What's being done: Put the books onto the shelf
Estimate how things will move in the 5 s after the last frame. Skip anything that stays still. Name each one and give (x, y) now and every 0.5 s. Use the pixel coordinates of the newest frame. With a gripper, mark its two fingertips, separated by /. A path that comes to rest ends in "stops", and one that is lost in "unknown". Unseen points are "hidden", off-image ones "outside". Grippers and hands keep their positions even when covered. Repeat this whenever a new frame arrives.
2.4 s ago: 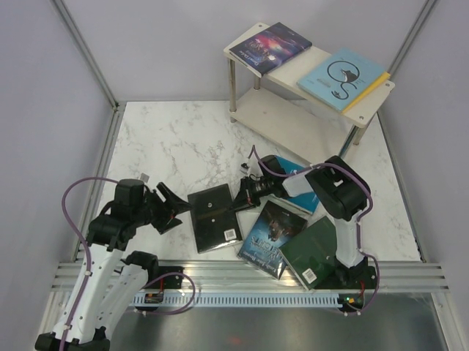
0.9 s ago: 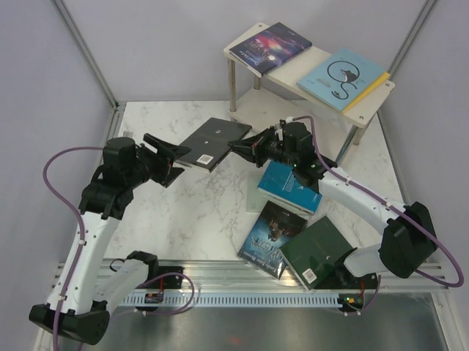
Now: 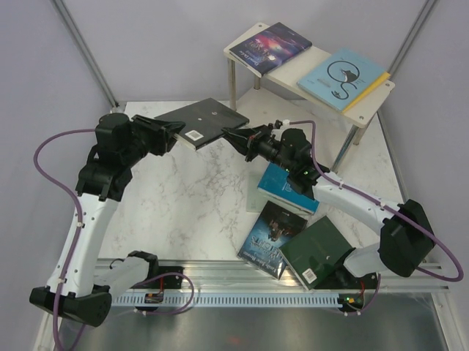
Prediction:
black book: (202, 123) (207, 97) (210, 17) (250, 34) (267, 35) (268, 41) (268, 43) (267, 44) (267, 44) (269, 42) (272, 41)
robot's left gripper: (182, 128)/(183, 123) (183, 98)/(184, 93) (185, 19)/(184, 13) (230, 38)/(230, 33) (247, 40)/(248, 36) (241, 48)/(248, 29) (234, 55)/(246, 39) (228, 58)/(239, 45) (230, 55)/(237, 47) (237, 53)/(242, 46) (242, 54)/(248, 46)
robot's right gripper: (223, 132)/(223, 132) (259, 96)/(249, 119) (269, 119)/(262, 137) (268, 120)/(268, 136) (288, 116)/(289, 133) (292, 116)/(292, 133) (291, 118)/(292, 135) (290, 123)/(292, 139) stops

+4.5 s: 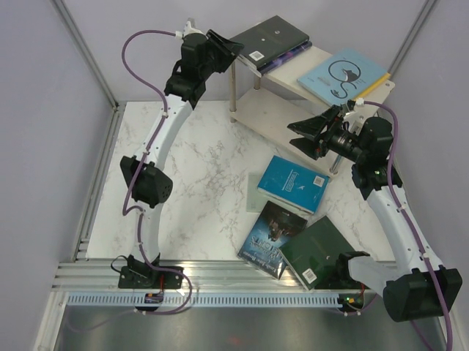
dark blue Wuthering Heights book: (272, 239) (272, 239) (272, 239) (272, 239) (272, 239) (272, 239) (273, 239) (265, 233) (249, 189) (248, 165) (251, 162)
robot's left gripper: (238, 53)/(243, 46) (242, 55)/(248, 46) (208, 57)/(218, 38) (216, 134)/(229, 120) (236, 217)/(253, 212) (245, 224)/(261, 220) (263, 235)/(273, 235) (266, 236)/(269, 235) (239, 180)/(241, 178) (244, 163)/(245, 160) (244, 162)/(245, 158)
robot's right gripper: (290, 126)/(291, 140) (289, 127)/(291, 141) (288, 135)/(293, 149) (289, 179)/(300, 194) (294, 196)/(310, 211) (301, 199)/(316, 214) (303, 205)/(319, 220) (303, 204)/(319, 219) (295, 182)/(309, 197) (278, 167)/(286, 181) (268, 163)/(270, 170)

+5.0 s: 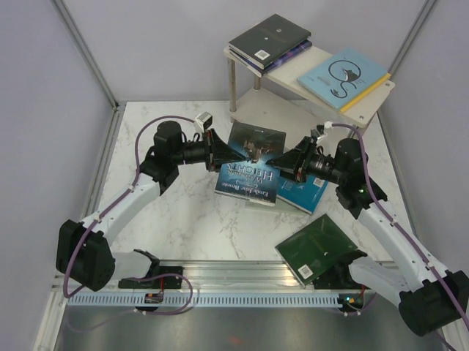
dark blue Wuthering Heights book: (251, 162) (252, 154) (283, 109) (333, 49) (359, 50) (360, 65) (355, 66) (351, 69) (354, 74) stops
robot's left gripper: (245, 161)/(245, 158) (246, 156)/(247, 152) (224, 148)/(225, 132) (212, 156)/(214, 143) (210, 165)/(212, 152) (209, 168)/(212, 155) (209, 169)/(212, 157) (210, 169)/(212, 157) (210, 170)/(213, 157) stops
robot's right gripper: (267, 162)/(269, 169) (262, 158)/(262, 161) (278, 116)/(279, 119) (350, 47)/(349, 52) (365, 51)/(364, 56) (366, 65)/(365, 71) (361, 66)/(360, 72) (356, 68)/(355, 78) (369, 61)/(367, 88) (364, 75)/(367, 101) (366, 89)/(367, 95)

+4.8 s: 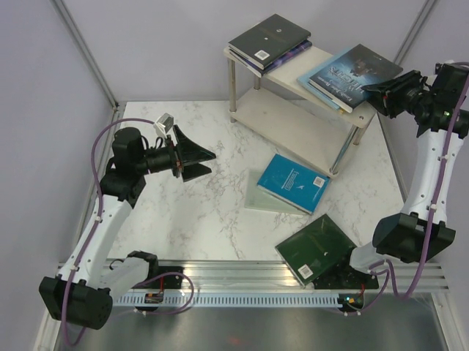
bright blue book: (293, 184) (293, 184) (293, 184) (293, 184) (293, 184) (293, 184) (293, 184) (293, 184) (291, 183) (288, 178) (285, 165)
robot's left gripper: (211, 169)/(215, 155) (212, 168)/(217, 154) (212, 168)/(217, 154) (212, 169)/(217, 155) (220, 170)/(228, 155) (247, 181)/(258, 168) (245, 186)/(257, 174) (238, 188)/(250, 177) (235, 191)/(248, 179) (233, 188)/(247, 175) (244, 190)/(261, 178)
robot's right gripper: (365, 89)/(367, 96) (367, 88)/(367, 95) (358, 86)/(359, 93) (368, 79)/(372, 105) (341, 137)/(354, 158) (315, 184)/(326, 205) (318, 184)/(327, 204) (314, 175)/(317, 190) (313, 183)/(315, 191) (310, 177)/(311, 183) (304, 163)/(306, 169)

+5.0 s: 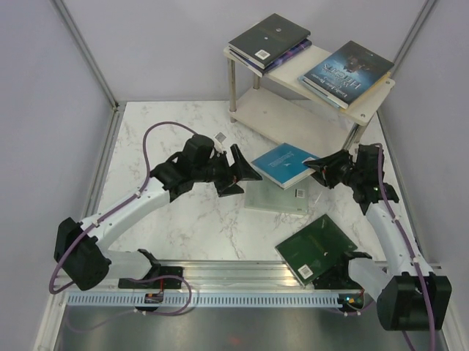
bright blue book: (286, 165) (275, 165) (253, 156) (245, 150) (226, 146) (225, 145) (231, 147) (234, 146) (241, 153) (281, 86) (370, 33)
robot's left gripper: (244, 190)/(260, 177) (241, 183)/(257, 166) (240, 177)/(251, 156) (237, 149)/(238, 142) (214, 148)/(216, 142) (215, 146)/(217, 140) (223, 146)/(225, 140) (228, 148)/(229, 142) (224, 155)/(229, 137) (194, 144)/(200, 126) (200, 150)/(209, 134)
robot's right gripper: (305, 163)/(306, 169) (293, 164)/(294, 170) (275, 157)/(274, 163) (264, 153)/(263, 159) (257, 143)/(253, 166) (250, 153)/(252, 174) (246, 152)/(248, 167) (248, 150)/(247, 155) (252, 157)/(253, 162) (280, 106)/(280, 111) (382, 38)/(380, 46)

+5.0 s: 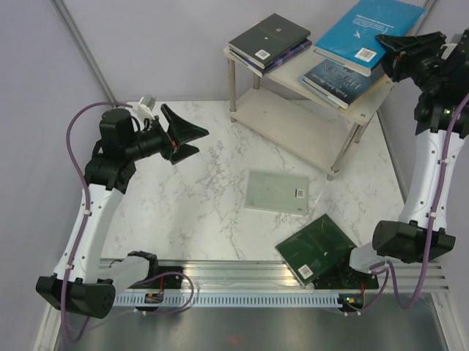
bright blue book: (370, 31) (369, 52) (362, 61) (356, 61) (354, 65) stops
robot's left gripper: (199, 148)/(207, 132) (199, 156)/(210, 141) (198, 157)/(210, 142) (198, 158)/(210, 142) (198, 157)/(210, 142) (197, 156)/(210, 141) (199, 155)/(213, 139) (220, 168)/(237, 155) (230, 184)/(251, 175) (235, 186)/(255, 177) (241, 194)/(261, 185)
robot's right gripper: (378, 37)/(377, 45) (378, 52)/(377, 60) (373, 62)/(372, 70) (366, 62)/(365, 70) (368, 53)/(368, 80) (369, 64)/(373, 91) (370, 69)/(378, 96) (311, 161)/(331, 175) (300, 200)/(321, 213) (295, 198)/(314, 211) (286, 192)/(302, 205)

